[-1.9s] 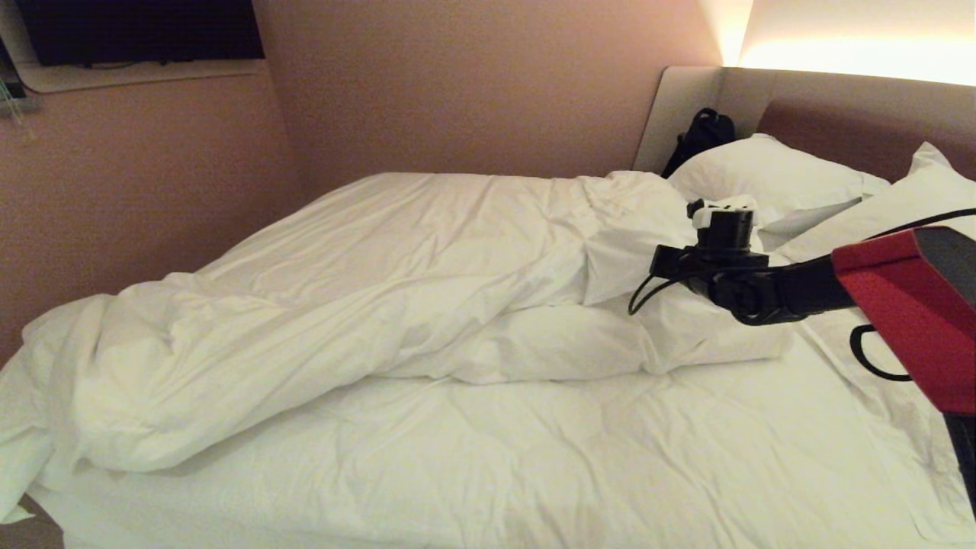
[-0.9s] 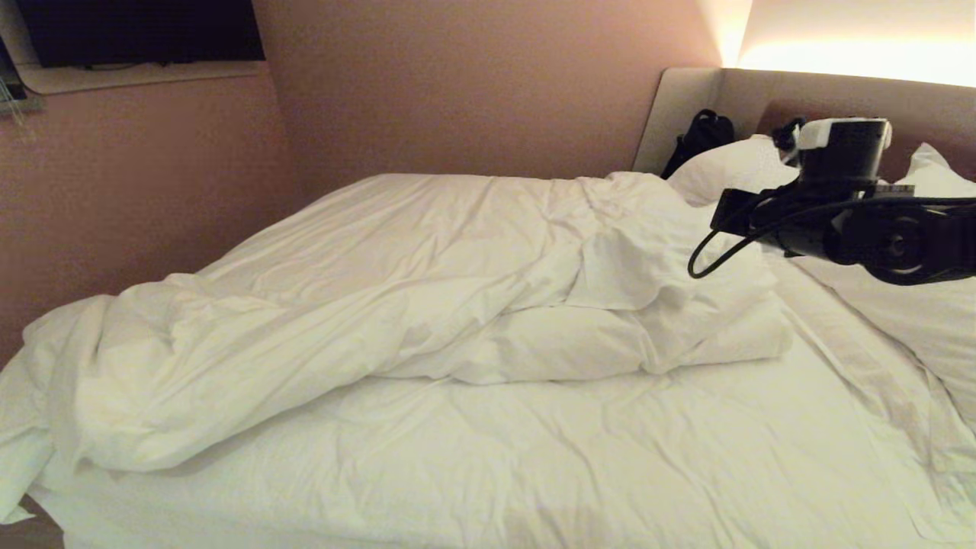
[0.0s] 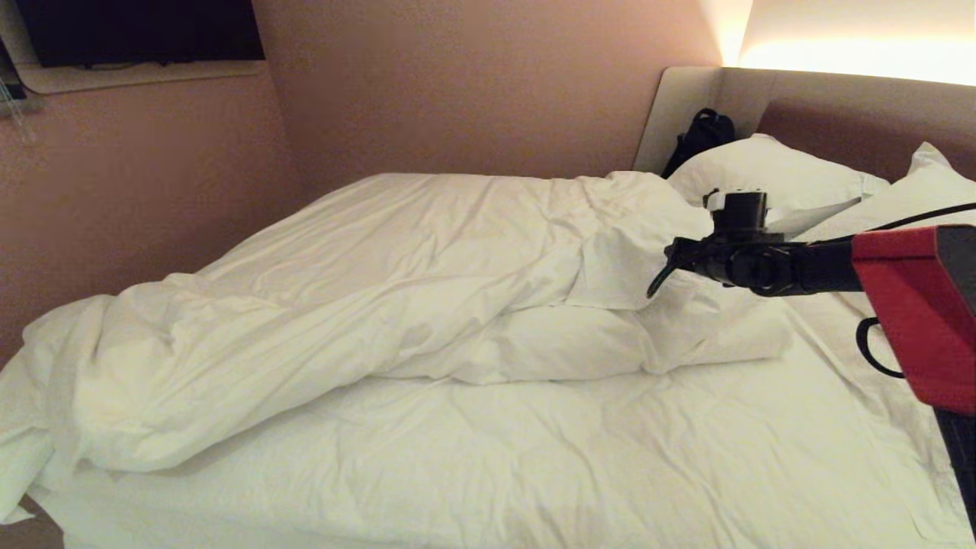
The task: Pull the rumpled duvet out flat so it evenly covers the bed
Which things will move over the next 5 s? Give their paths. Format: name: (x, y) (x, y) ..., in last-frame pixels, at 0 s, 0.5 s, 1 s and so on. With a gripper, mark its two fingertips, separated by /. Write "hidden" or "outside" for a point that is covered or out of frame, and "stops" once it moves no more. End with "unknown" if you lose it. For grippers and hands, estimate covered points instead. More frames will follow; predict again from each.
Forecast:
white duvet: (400, 302) (400, 302) (400, 302) (400, 302) (400, 302) (400, 302) (400, 302) (403, 303) (421, 302) (446, 301) (456, 311)
robot's right gripper: (663, 246)/(700, 254) (651, 266)/(697, 274) (648, 274)/(698, 282) (638, 277)/(687, 287) (649, 287)/(670, 291) (660, 284)/(661, 284) (666, 254)/(668, 254) (692, 206)/(694, 206) (744, 145)/(745, 146) (871, 73)/(872, 74) outside

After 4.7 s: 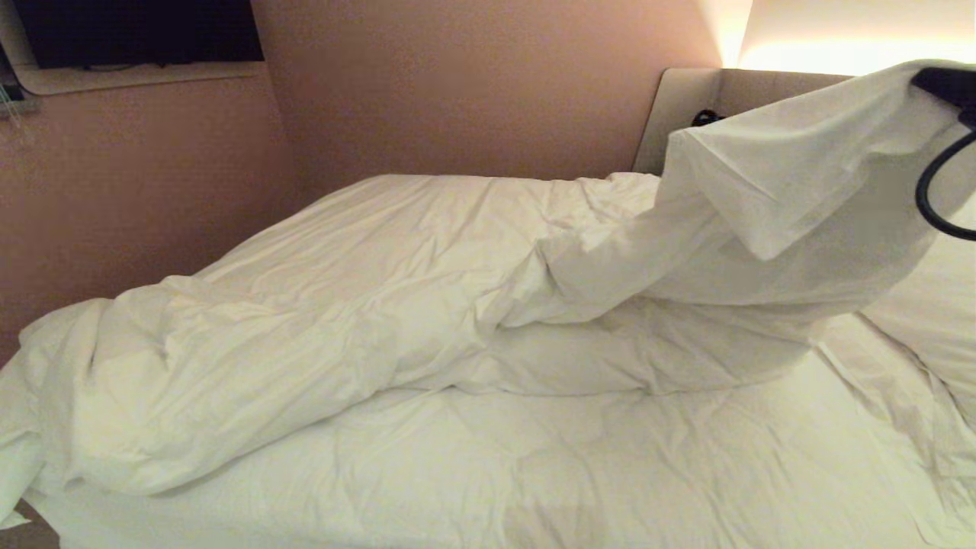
white duvet: (454, 300) (457, 316) (458, 331) (459, 346) (460, 350) stops
robot's right gripper: (912, 80)/(914, 81) outside outside outside outside outside outside outside outside outside outside

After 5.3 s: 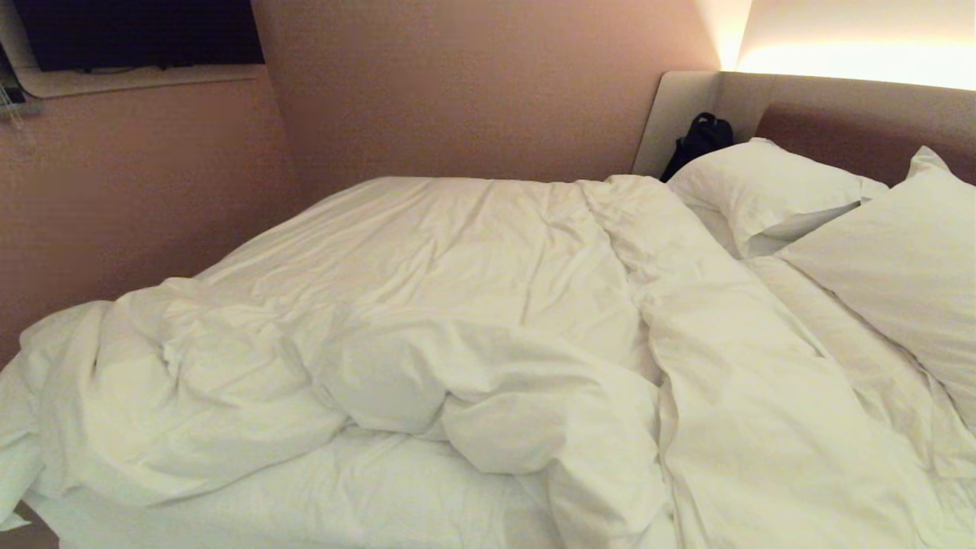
robot's right gripper: outside (879, 525)/(880, 525) outside outside outside outside outside outside (856, 483)/(856, 483) (827, 492)/(827, 492) (832, 470)/(832, 470)

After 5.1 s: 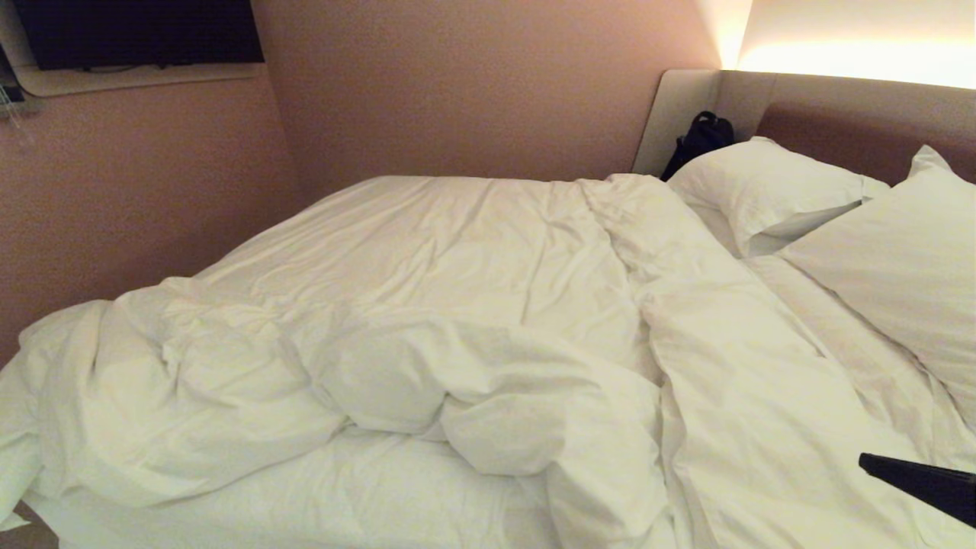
white duvet: (462, 357) (462, 357) (462, 357) (462, 357) (462, 357) (462, 357) (462, 357) (462, 356) (469, 348) (484, 331) (489, 325)
robot's right gripper: (854, 458)/(854, 458) outside outside outside outside outside outside stops

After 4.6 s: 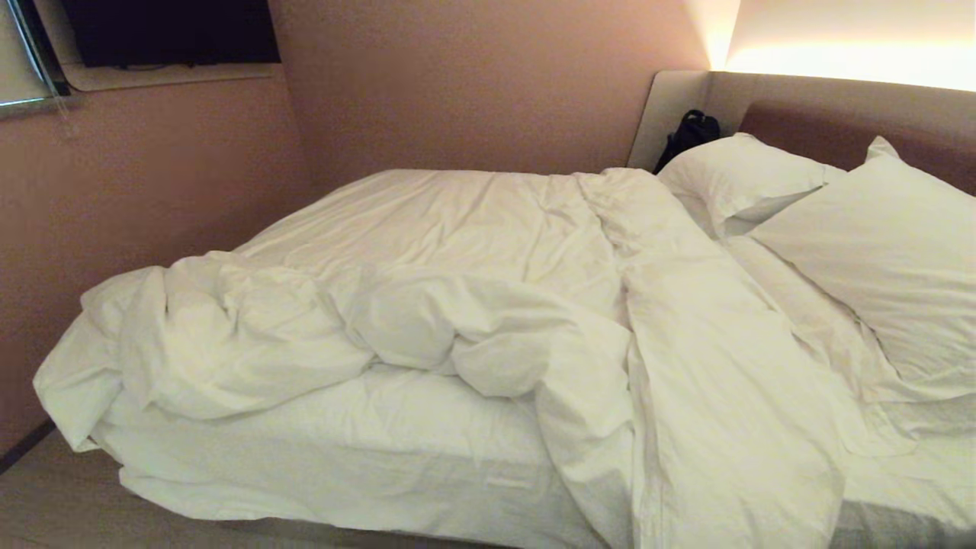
robot's right gripper: outside outside outside outside outside outside outside outside (848, 502)/(848, 502) (701, 503)/(701, 503) (621, 444)/(621, 444)

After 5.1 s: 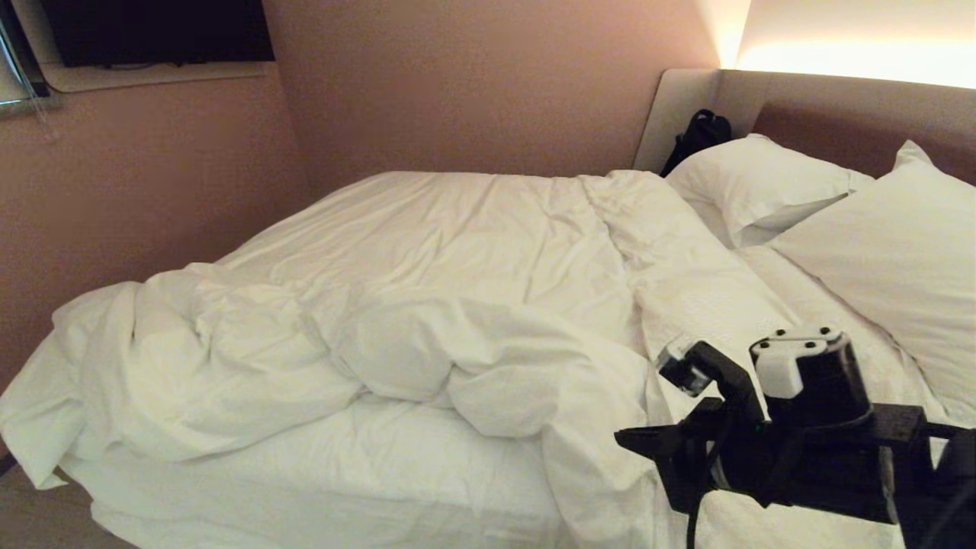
robot's right gripper: (616, 438)/(616, 438) (594, 433)/(594, 433) (564, 451)/(589, 431) (543, 476)/(585, 440) (542, 487)/(588, 447) (544, 479)/(593, 441) (547, 474)/(596, 437) (561, 464)/(581, 448) (570, 455)/(570, 454) (569, 451)/(570, 451) (568, 460)/(569, 459)

